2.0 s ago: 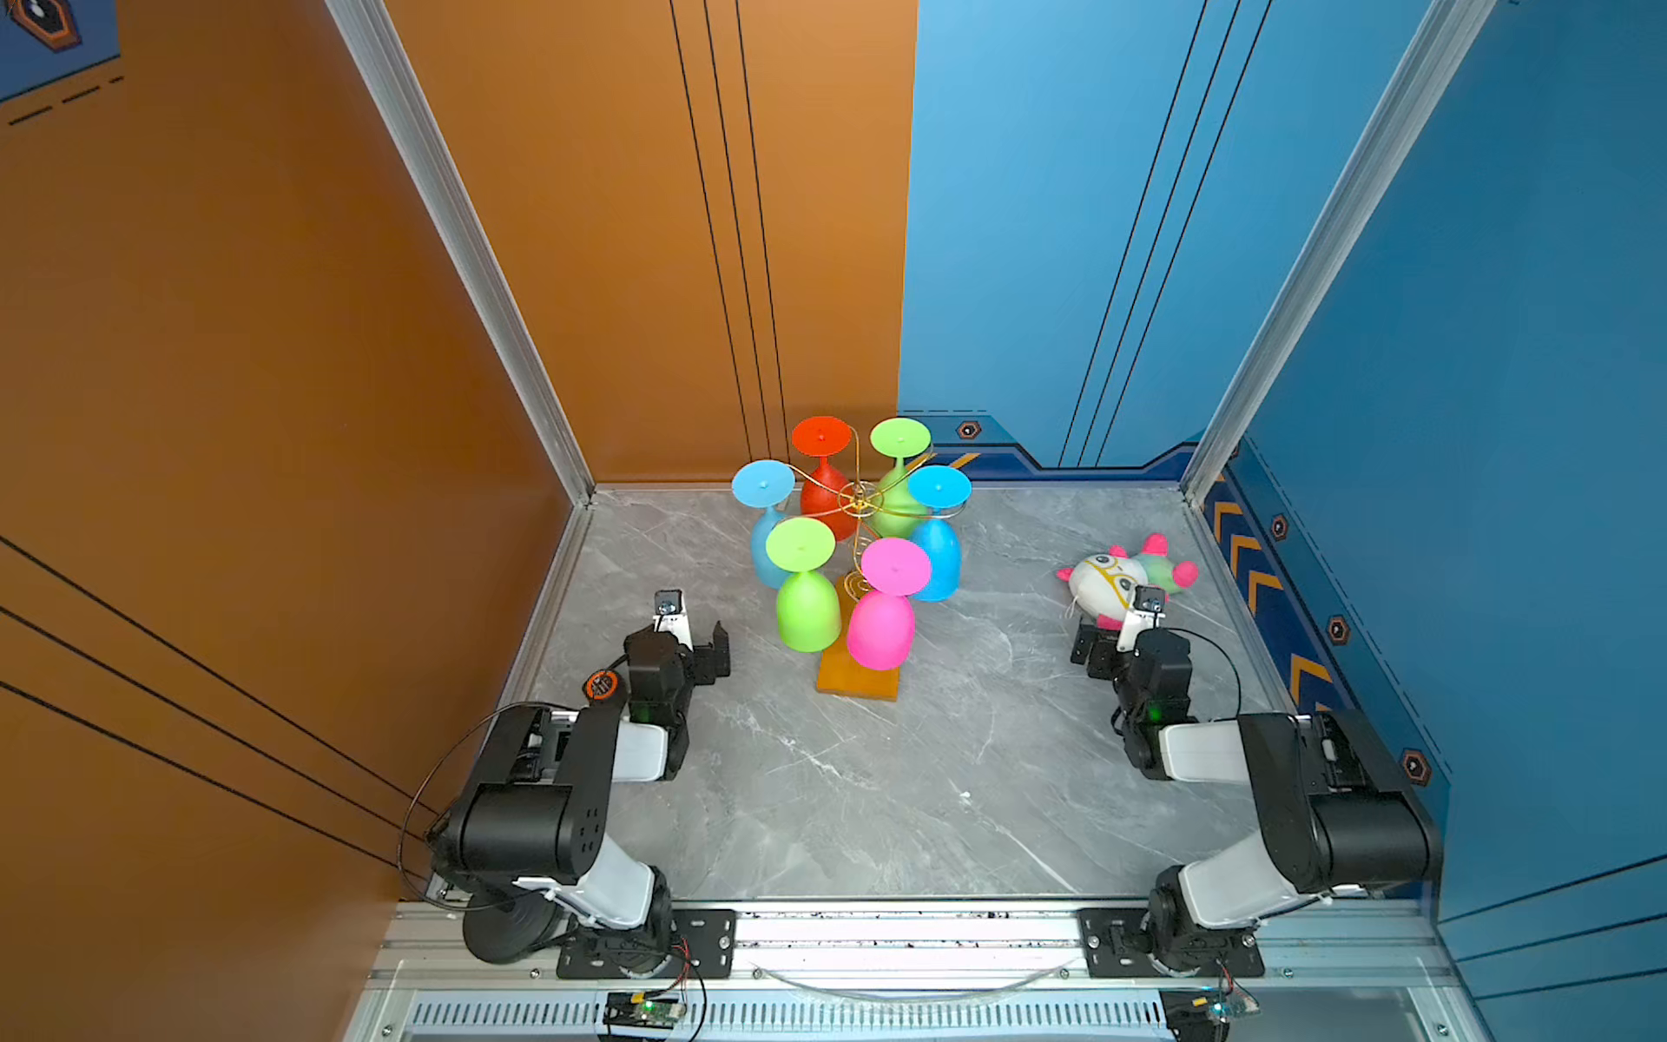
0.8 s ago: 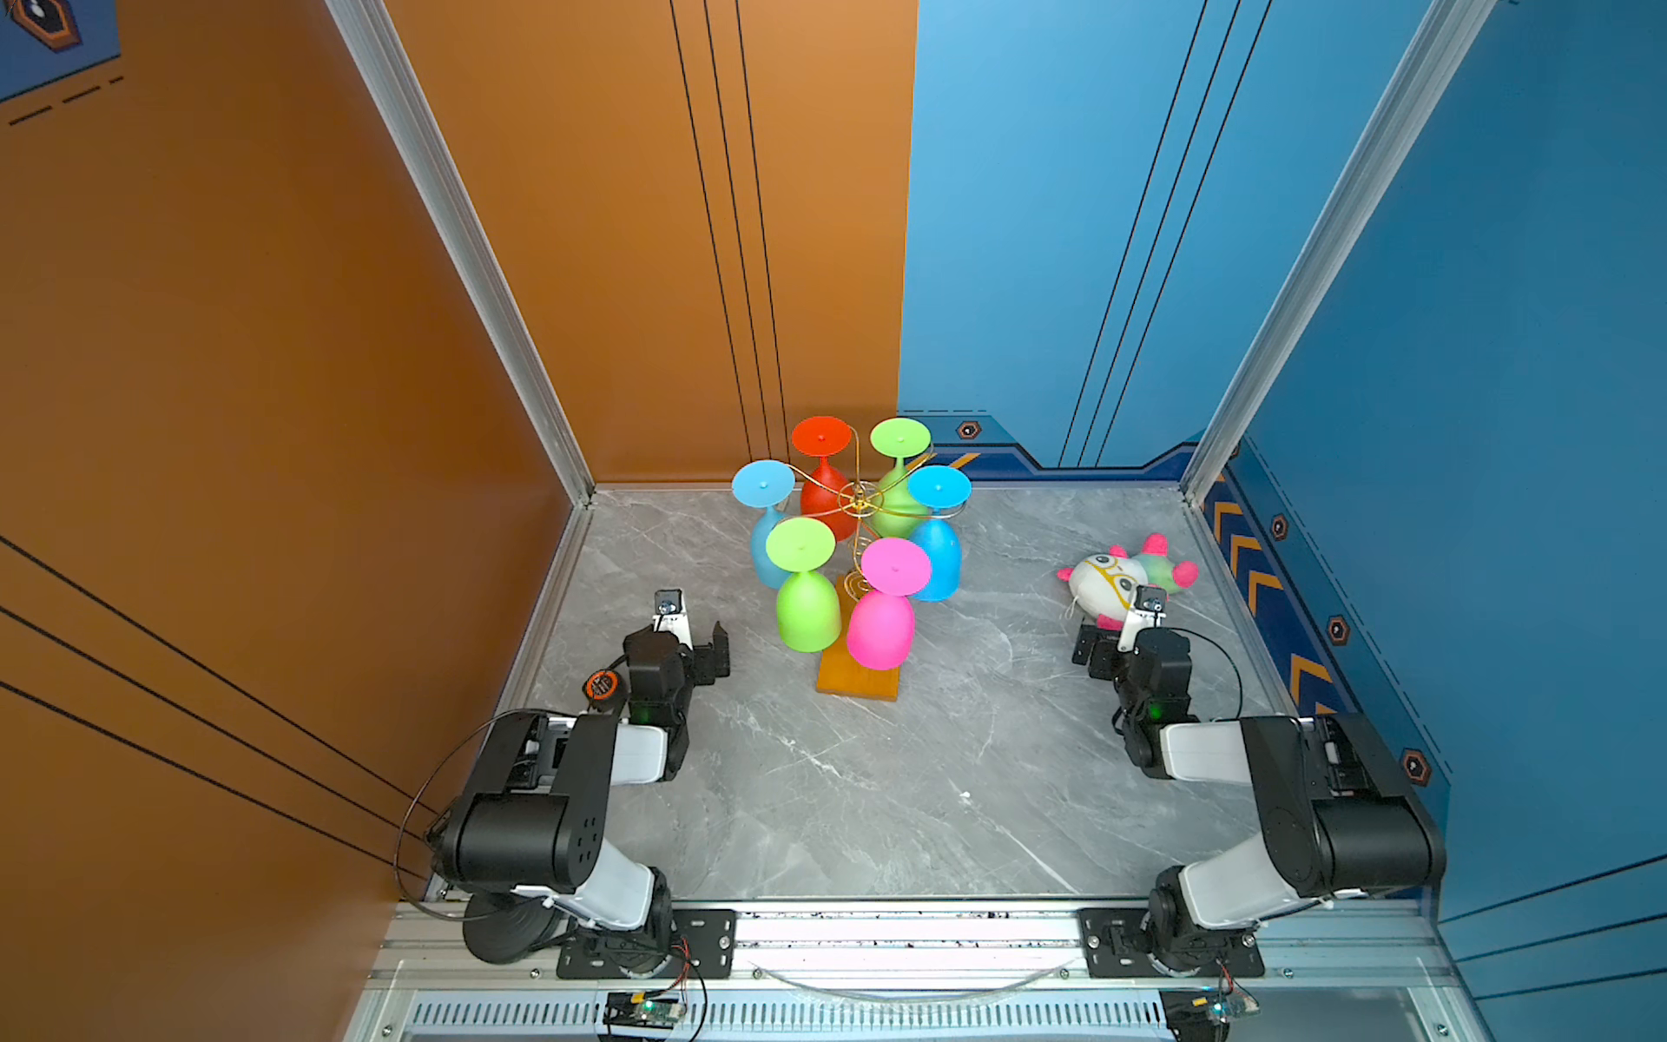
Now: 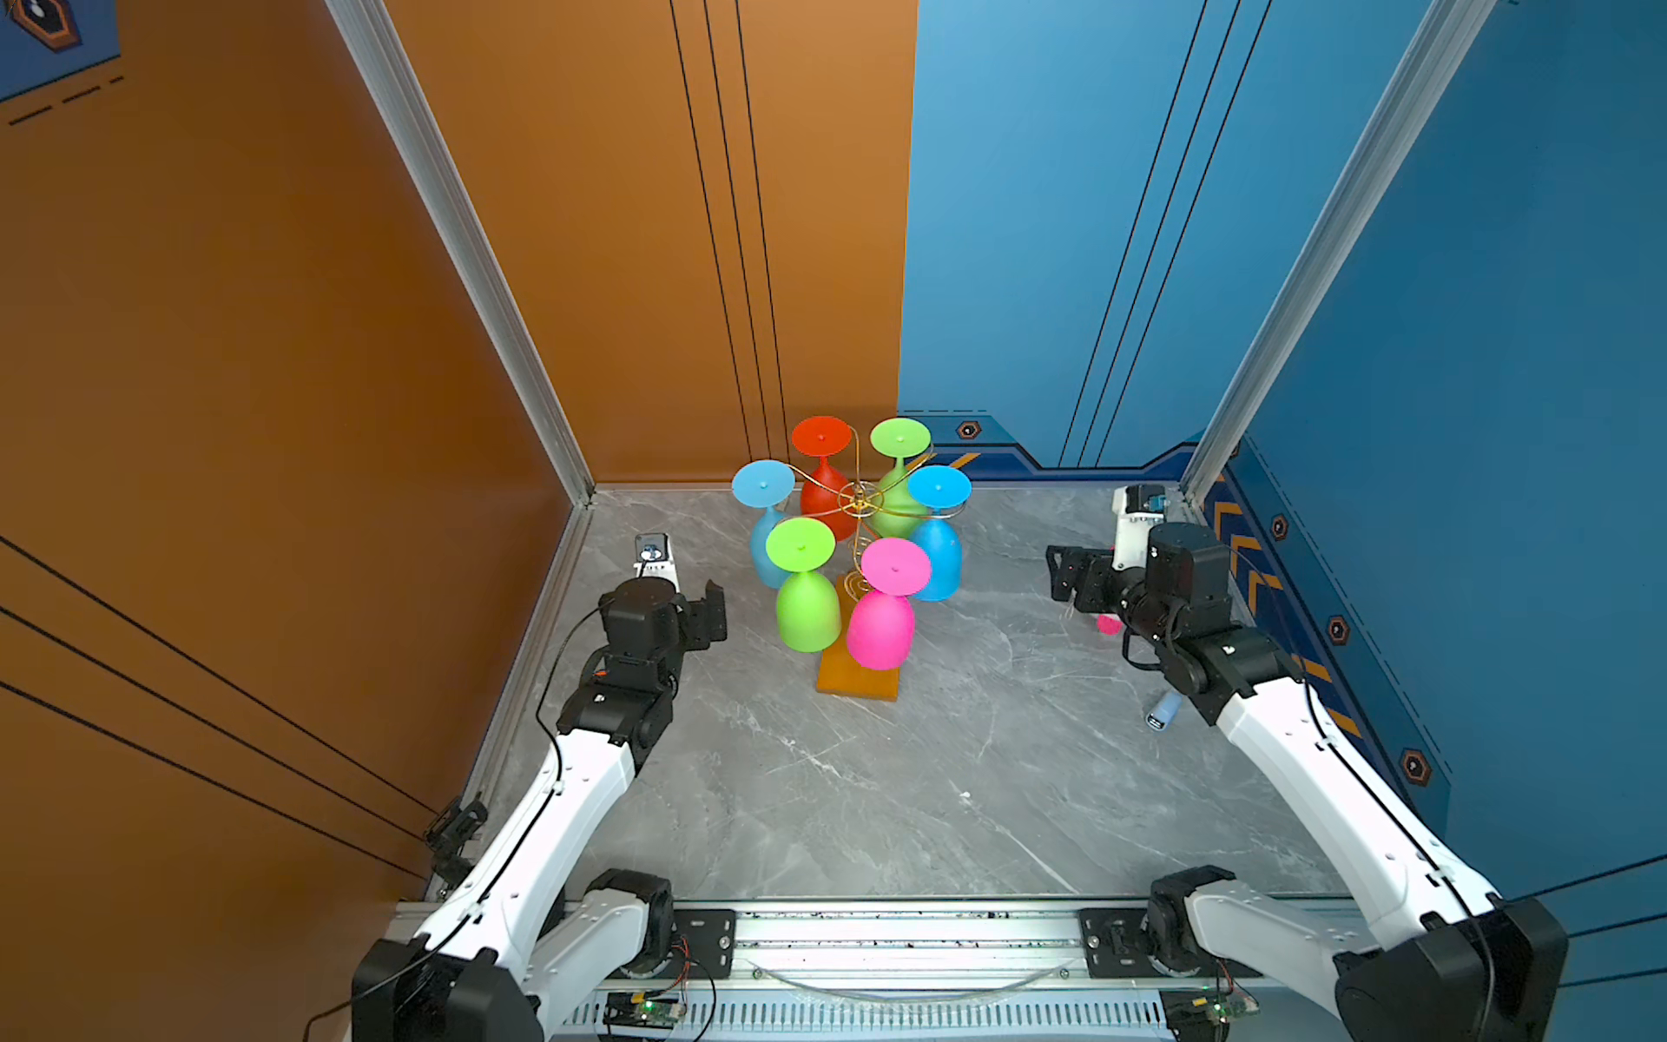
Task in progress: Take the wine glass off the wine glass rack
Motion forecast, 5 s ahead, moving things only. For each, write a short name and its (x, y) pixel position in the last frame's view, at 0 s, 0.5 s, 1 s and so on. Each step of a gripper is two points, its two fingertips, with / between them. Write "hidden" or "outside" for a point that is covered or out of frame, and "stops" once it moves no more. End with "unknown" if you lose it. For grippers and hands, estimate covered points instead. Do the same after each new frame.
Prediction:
pink wine glass: (886, 612) (886, 612) (886, 612) (886, 612) (886, 612) (887, 610) (894, 598) (896, 587) (886, 584) (876, 586) (868, 580)
robot's left gripper: (636, 590)/(709, 585) (634, 618)/(712, 618) (674, 634)/(745, 653) stops
robot's right gripper: (1050, 550)/(1111, 554) (1010, 559)/(1050, 565) (942, 567)/(966, 574) (918, 556)/(935, 564) (909, 556)/(919, 563) (910, 555)/(914, 558) (910, 549)/(911, 550) (908, 548)/(908, 548) (902, 540)/(903, 541) (890, 545)/(891, 546) (885, 536)/(885, 536)

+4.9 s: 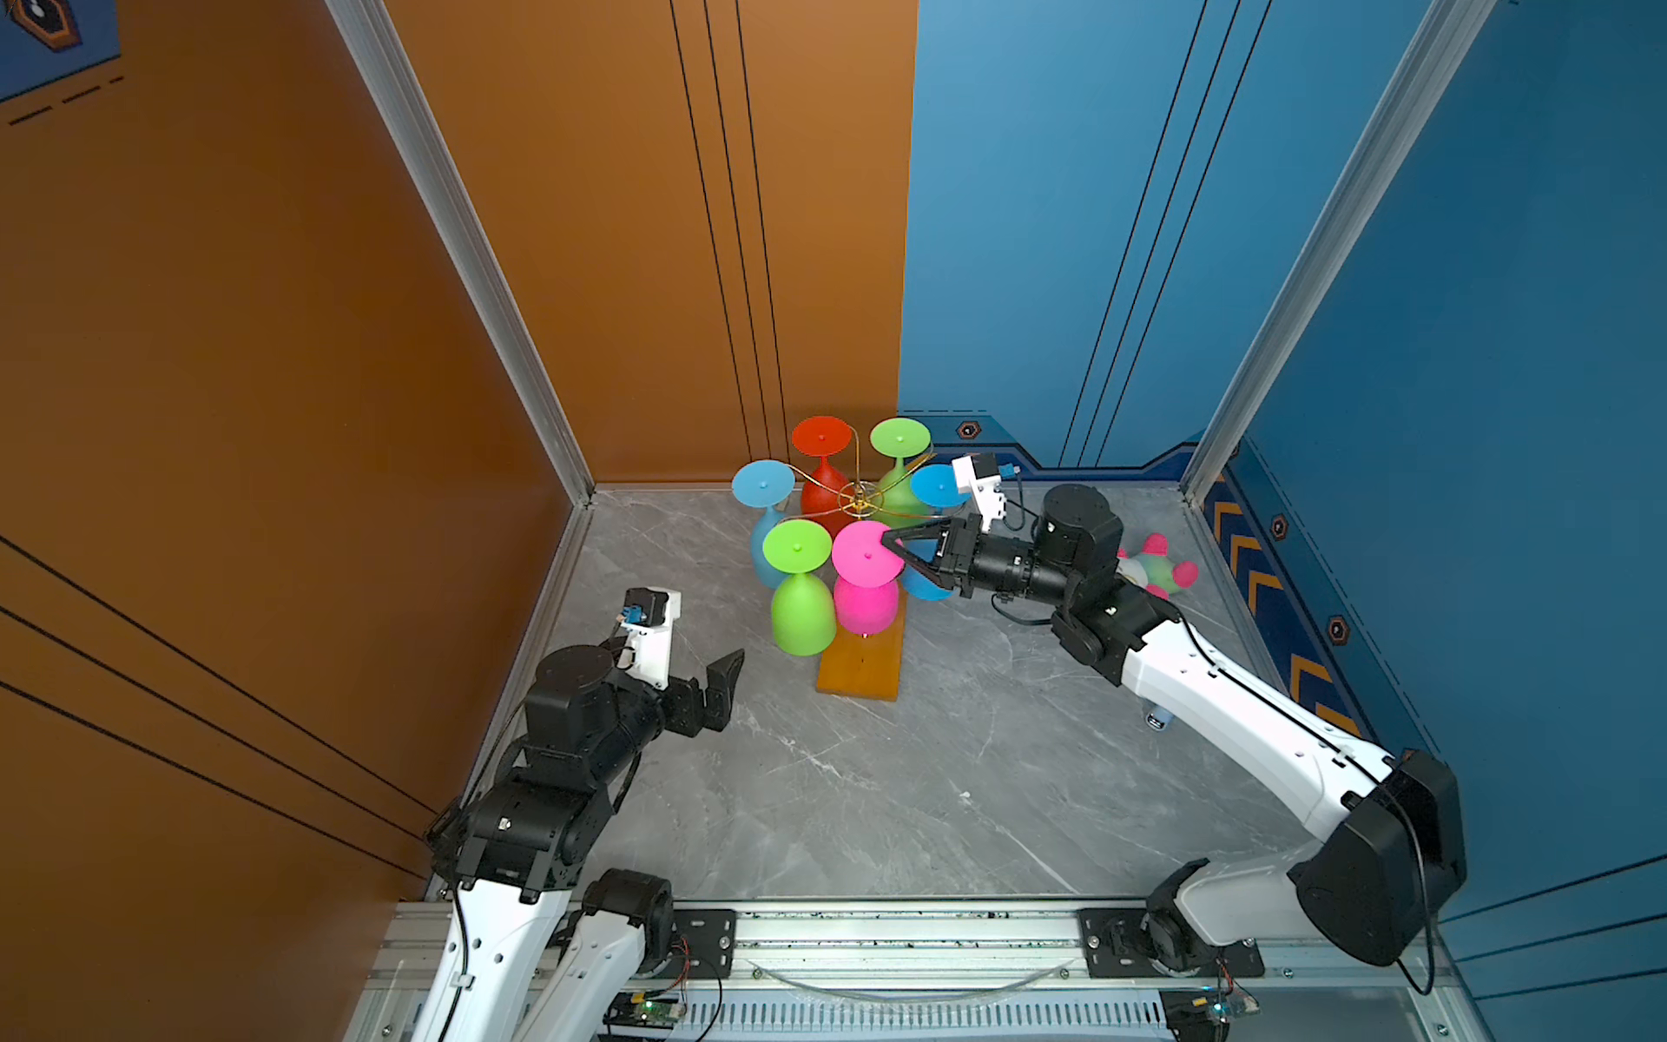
pink wine glass: (867, 584) (873, 565) (883, 570) (901, 565) (921, 601) (940, 637) (928, 673) (895, 708) (870, 726) stops
robot's left gripper: (670, 635)/(741, 654) (671, 635)/(742, 655) (671, 635)/(743, 655) (672, 636)/(743, 655) (690, 648)/(756, 668) (739, 669)/(785, 691) (771, 704)/(797, 720) (802, 720)/(815, 733) (829, 734)/(839, 743) (845, 739)/(851, 744) (853, 742)/(853, 742)
robot's right gripper: (884, 539)/(884, 539) (895, 520)/(895, 521) (908, 522)/(908, 523) (929, 523)/(929, 523) (958, 536)/(958, 536) (978, 604)/(978, 604) (938, 685)/(938, 684) (898, 713)/(899, 712) (876, 715)/(877, 715) stops

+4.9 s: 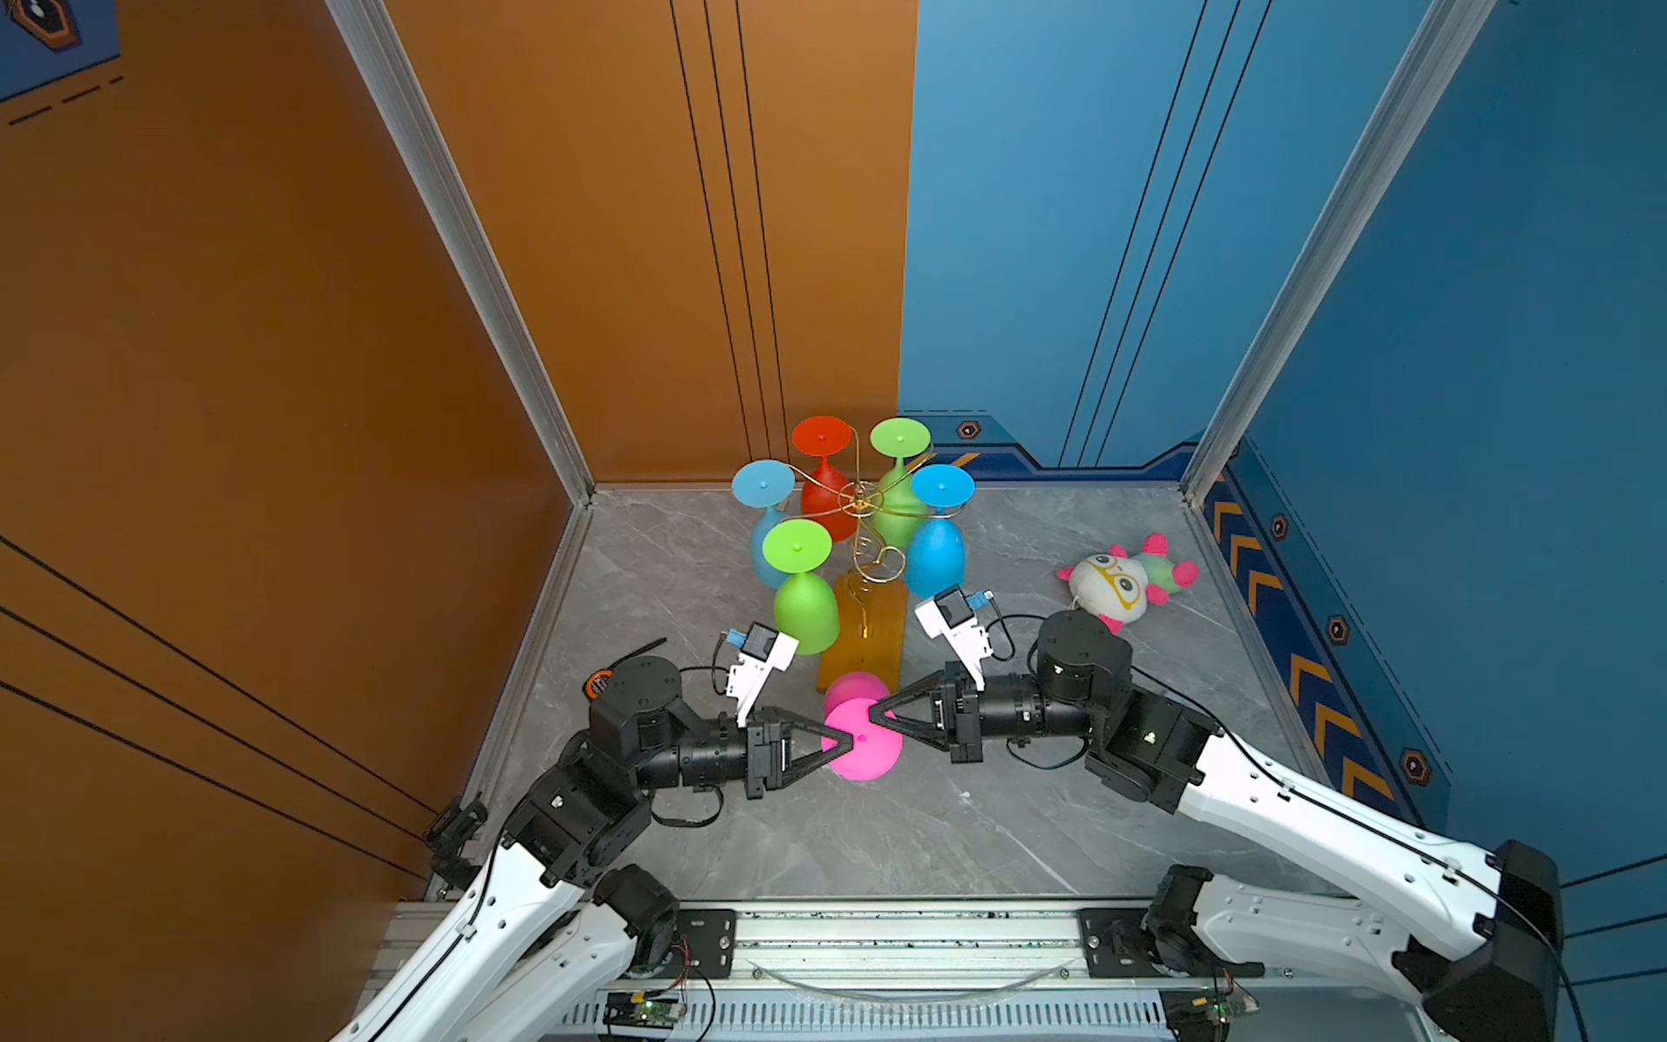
pink wine glass: (860, 722) (870, 726) (884, 731) (914, 737) (906, 723) (893, 710) (891, 706) (889, 702) (894, 698) (904, 694) (948, 682)
robot's left gripper: (852, 742)/(853, 743) (857, 749)/(857, 750) (875, 772)/(876, 774) (910, 823)/(910, 826) (899, 797)/(900, 801) (857, 777)/(856, 779) (842, 762)/(841, 764) (840, 753)/(839, 754) (832, 752)/(831, 753) (837, 749)/(827, 760) (855, 735)/(851, 787)
robot's right gripper: (870, 715)/(871, 714) (879, 726)/(886, 708) (967, 648)/(991, 647) (984, 646)/(1014, 656) (978, 637)/(1008, 645) (962, 641)/(987, 645) (935, 658)/(955, 659) (931, 667)/(942, 667) (935, 673)/(938, 673) (944, 670)/(945, 670) (991, 656)/(991, 656)

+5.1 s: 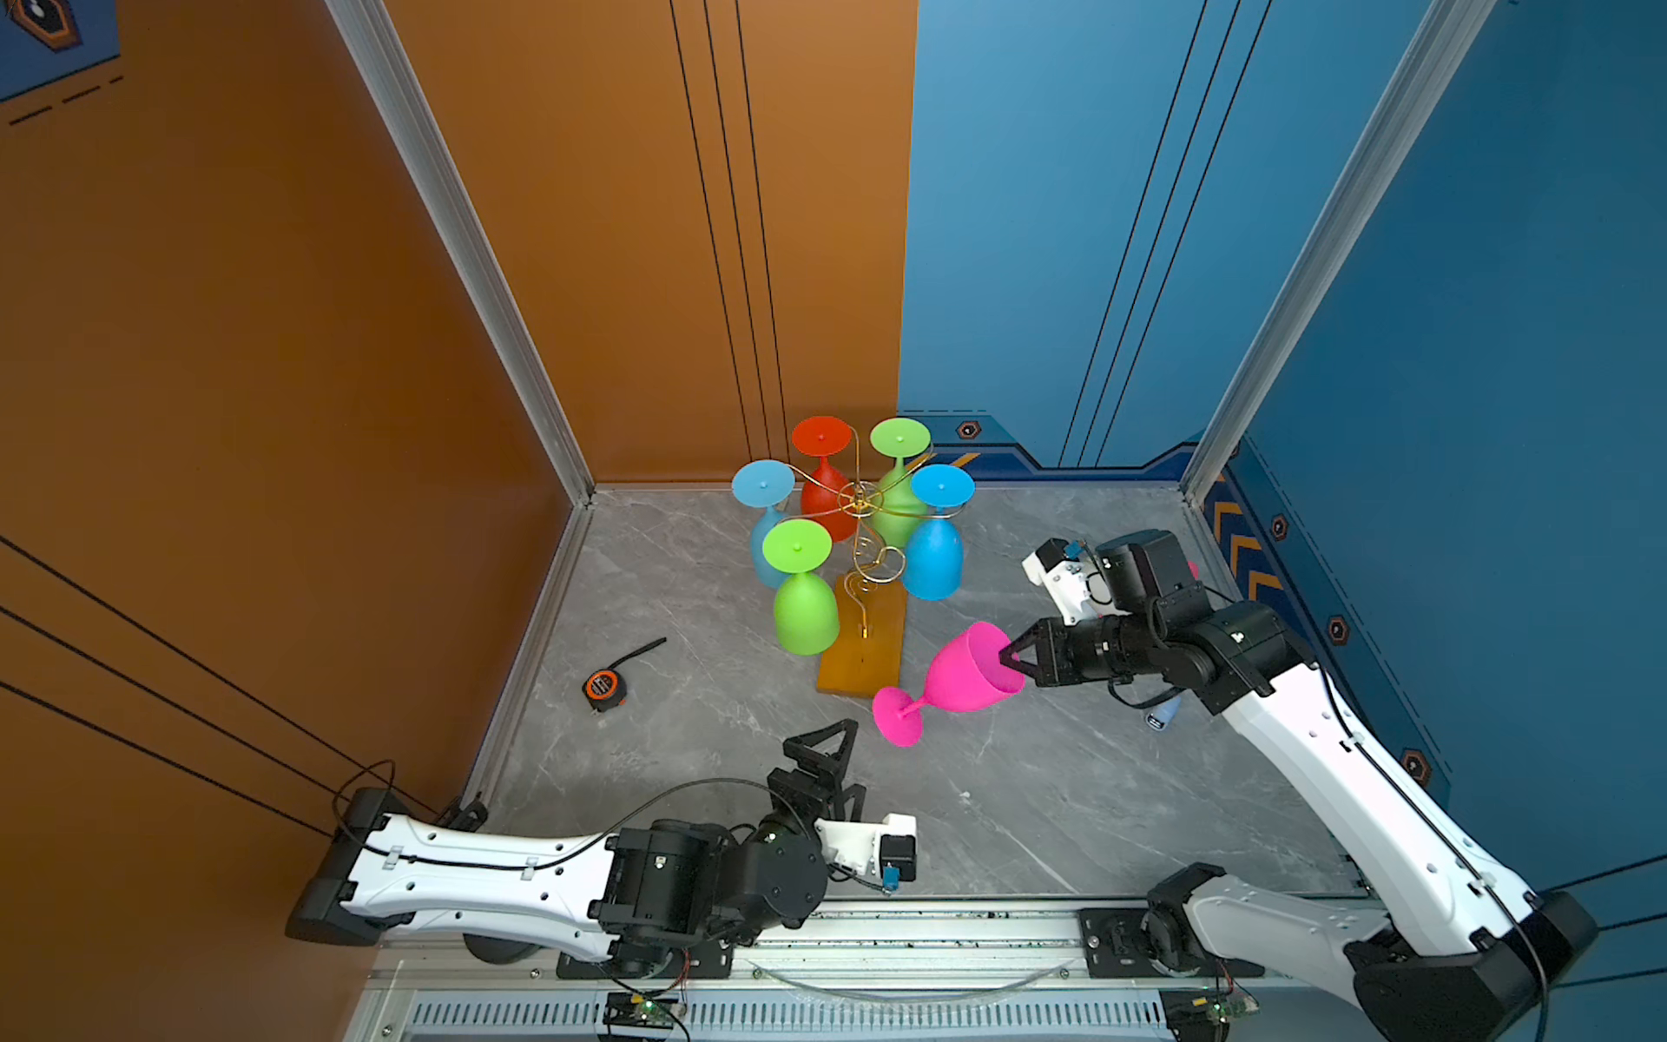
pink wine glass: (959, 680) (1016, 641) (1005, 572) (981, 537) (961, 527) stops
robot's left gripper: (851, 723)/(860, 785) (761, 674)/(824, 732) (693, 672)/(770, 707) (695, 691)/(771, 723) (692, 695)/(767, 727) (693, 697)/(768, 729) (692, 697)/(767, 729) (693, 698)/(768, 731) (690, 699)/(765, 731) (688, 697)/(764, 728) (685, 678)/(762, 705)
robot's right gripper: (1005, 658)/(1006, 658) (1061, 621)/(1062, 621) (1053, 551)/(1054, 551) (1011, 505)/(1012, 505) (989, 504)/(990, 504) (976, 506)/(980, 506) (972, 504)/(984, 505) (963, 494)/(998, 494) (990, 464)/(1037, 469) (997, 466)/(1034, 481) (967, 467)/(995, 483)

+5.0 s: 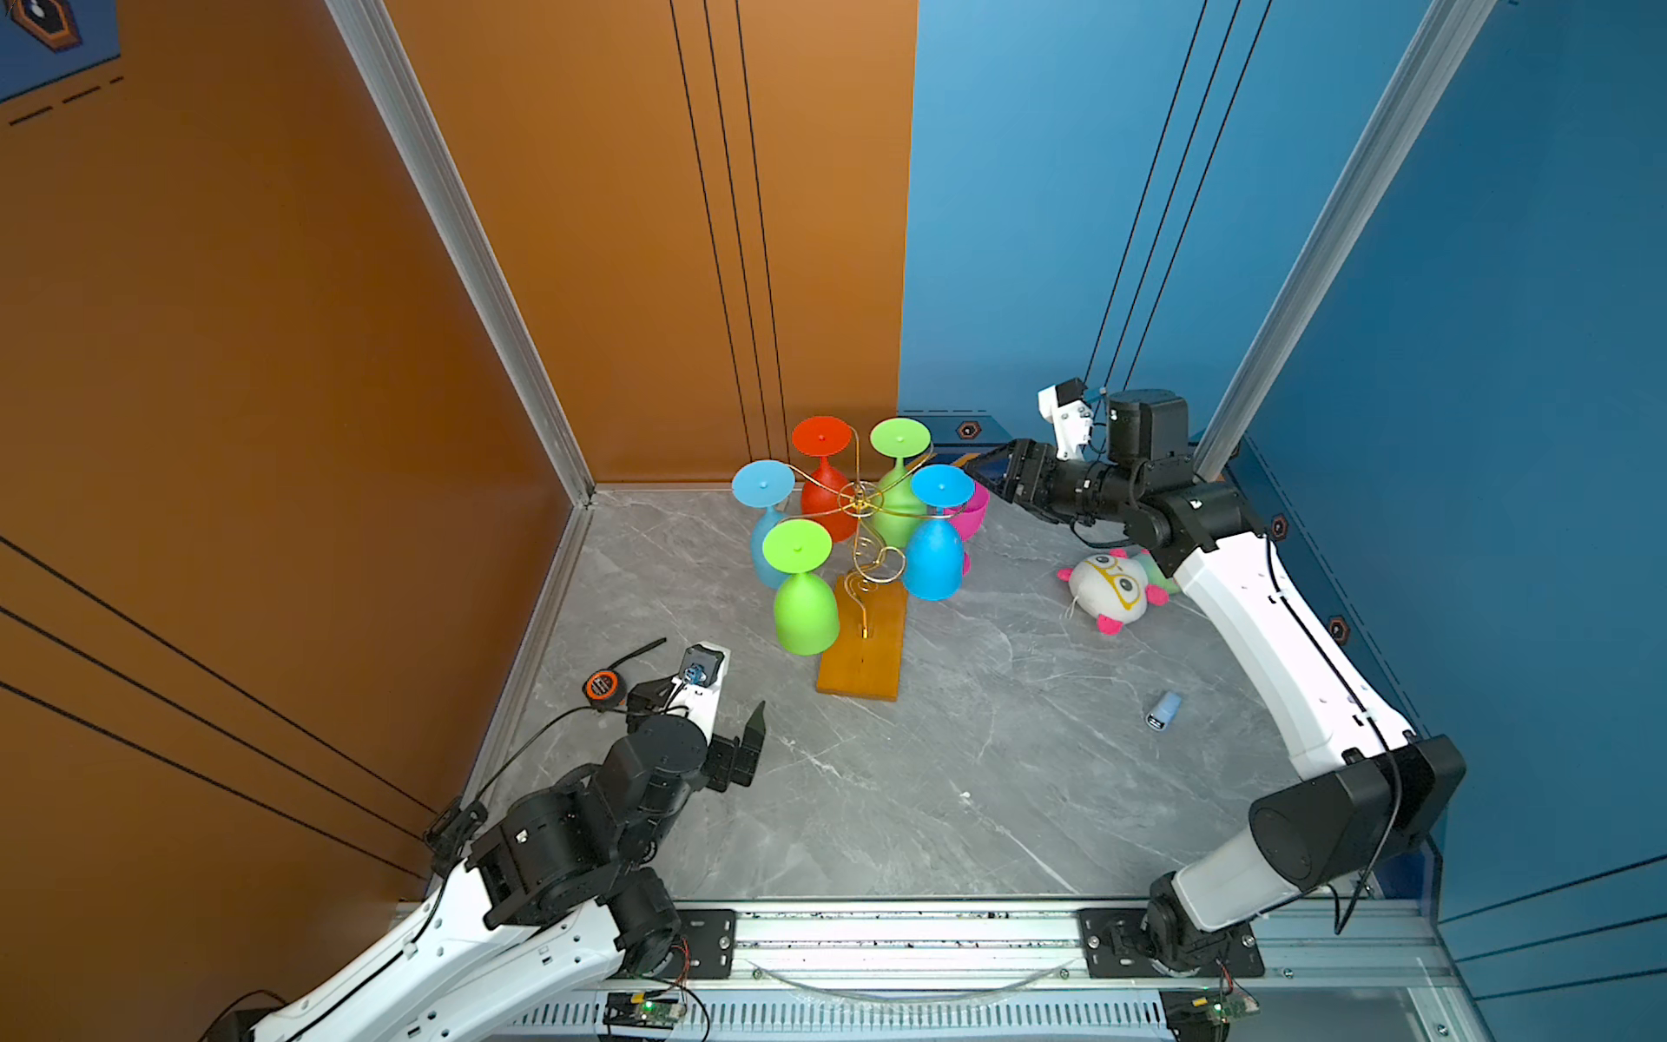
blue wine glass: (935, 539) (936, 539) (937, 539) (949, 524) (961, 512) (967, 514) (967, 518) (952, 518) (936, 518) (953, 511) (978, 502)
robot's left gripper: (685, 678)/(762, 705) (666, 662)/(744, 678) (654, 661)/(731, 666) stops
robot's right gripper: (967, 467)/(995, 483) (953, 478)/(974, 491) (951, 482)/(962, 489) (953, 476)/(956, 478) (954, 474)/(955, 475) (963, 477)/(964, 477) (967, 485)/(968, 486) (951, 487)/(951, 487) (937, 482)/(937, 482) (931, 470)/(932, 471) (957, 456)/(958, 456)

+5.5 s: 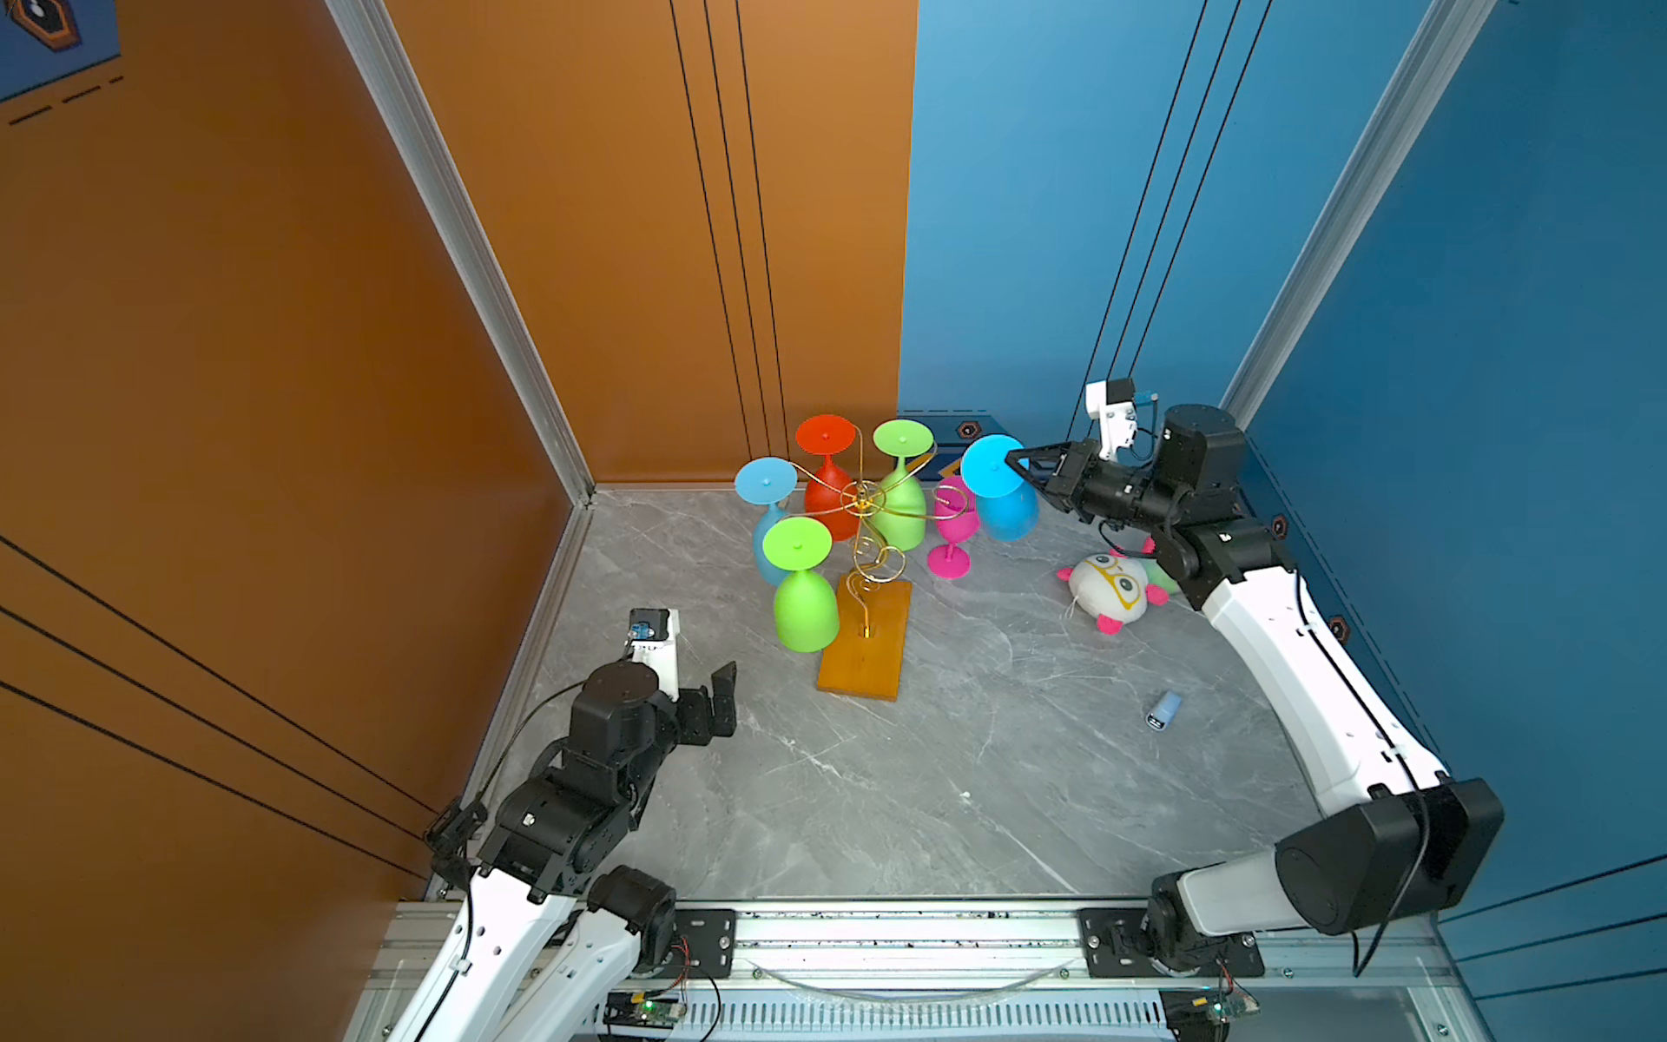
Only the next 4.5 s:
blue wine glass: (1003, 492) (1044, 548) (1040, 614) (989, 669) (931, 699) (900, 702) (884, 701) (874, 703) (866, 708) (873, 727)
robot's left gripper: (658, 663)/(734, 667) (679, 669)/(751, 678) (723, 689)/(784, 705) (766, 720)/(804, 737) (797, 731)/(817, 741) (839, 738)/(854, 749) (856, 732)/(865, 739) (862, 733)/(864, 735) (864, 738)/(865, 739) (882, 774)/(884, 775)
robot's right gripper: (1010, 458)/(1011, 459) (1053, 519)/(1054, 519) (1042, 598)/(1043, 599) (978, 660)/(979, 660) (921, 697)/(922, 696) (892, 706)/(893, 706) (884, 707)/(885, 706) (880, 709)/(881, 706) (885, 710)/(892, 698) (953, 650)/(976, 642)

